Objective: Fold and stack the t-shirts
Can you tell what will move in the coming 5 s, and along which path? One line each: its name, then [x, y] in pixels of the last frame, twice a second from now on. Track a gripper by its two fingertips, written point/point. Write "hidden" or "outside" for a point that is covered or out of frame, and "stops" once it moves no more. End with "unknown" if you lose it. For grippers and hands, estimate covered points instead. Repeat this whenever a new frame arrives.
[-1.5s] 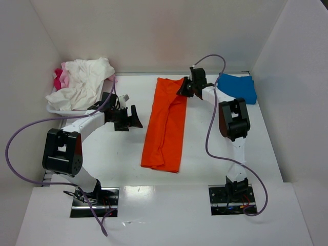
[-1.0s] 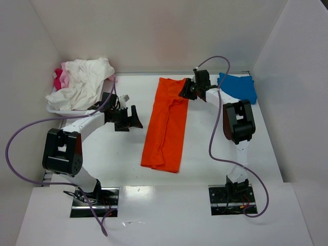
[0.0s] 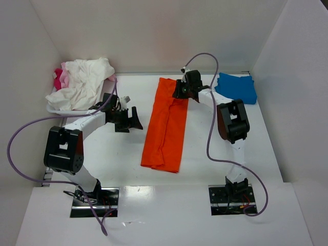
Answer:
robot's right gripper: [173, 96]/[176, 96] [176, 101]/[180, 101] [176, 102]/[181, 102] [175, 101]/[180, 101] [174, 97]/[179, 97] [174, 98]/[179, 98] [170, 98]/[177, 99] [171, 102]/[176, 102] [173, 103]/[173, 103] [179, 104]/[179, 104] [181, 108]/[184, 108]

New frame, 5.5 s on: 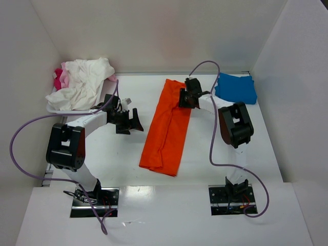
robot's left gripper: [131, 133]/[143, 130] [131, 133]/[143, 130] [131, 133]/[143, 130] [133, 133]/[145, 131] [138, 137]/[152, 136] [141, 143]/[154, 144] [141, 151]/[154, 152] [140, 144]/[154, 145] [137, 151]/[151, 150] [137, 154]/[151, 152] [138, 158]/[152, 156]
robot's right gripper: [179, 106]/[185, 106] [179, 101]/[183, 101] [183, 100]/[187, 100] [189, 104]/[190, 104] [186, 98]/[186, 98] [181, 93]/[181, 93] [171, 94]/[171, 94] [170, 92]/[185, 94] [177, 132]/[192, 135] [182, 161]/[194, 166] [179, 167]/[191, 171]

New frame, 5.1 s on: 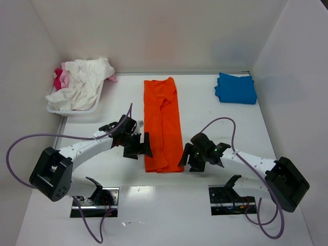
orange t-shirt: [163, 126] [163, 126] [163, 126] [163, 126] [163, 125] [162, 120] [161, 111] [160, 108] [160, 107] [160, 104] [160, 103]
robot's left gripper: [138, 158]/[152, 157] [142, 164]/[155, 163] [142, 168]/[154, 167] [144, 168]/[152, 167] [147, 169]/[147, 169] [149, 147]/[149, 147] [148, 126]/[148, 126] [145, 115]/[145, 115] [147, 113]/[147, 113] [145, 108]/[145, 108] [146, 103]/[146, 103]
robot's right gripper: [178, 166]/[189, 170] [182, 167]/[183, 167] [182, 167]/[182, 167] [182, 167]/[182, 167] [182, 166]/[182, 166] [182, 144]/[182, 144] [180, 126]/[180, 126] [176, 109]/[176, 109] [177, 110]/[177, 110] [175, 104]/[175, 104] [175, 103]/[175, 103]

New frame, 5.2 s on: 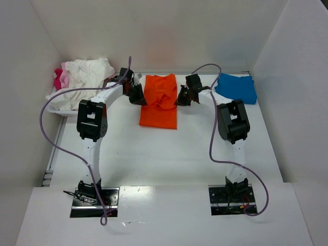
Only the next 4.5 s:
robot's left gripper: [146, 105]/[146, 105] [134, 103]/[146, 100] [145, 108]/[148, 108] [148, 114]/[152, 113] [146, 106]/[153, 105] [145, 99]/[155, 98] [143, 96]/[154, 95] [147, 108]/[157, 107] [147, 102]/[158, 101] [146, 94]/[158, 92]
robot's right gripper: [175, 104]/[175, 104] [170, 97]/[181, 101] [172, 102]/[172, 102] [166, 116]/[166, 116] [164, 109]/[164, 109] [169, 99]/[170, 99] [167, 91]/[168, 91] [171, 87]/[177, 88] [181, 89]/[189, 91] [184, 99]/[191, 101]

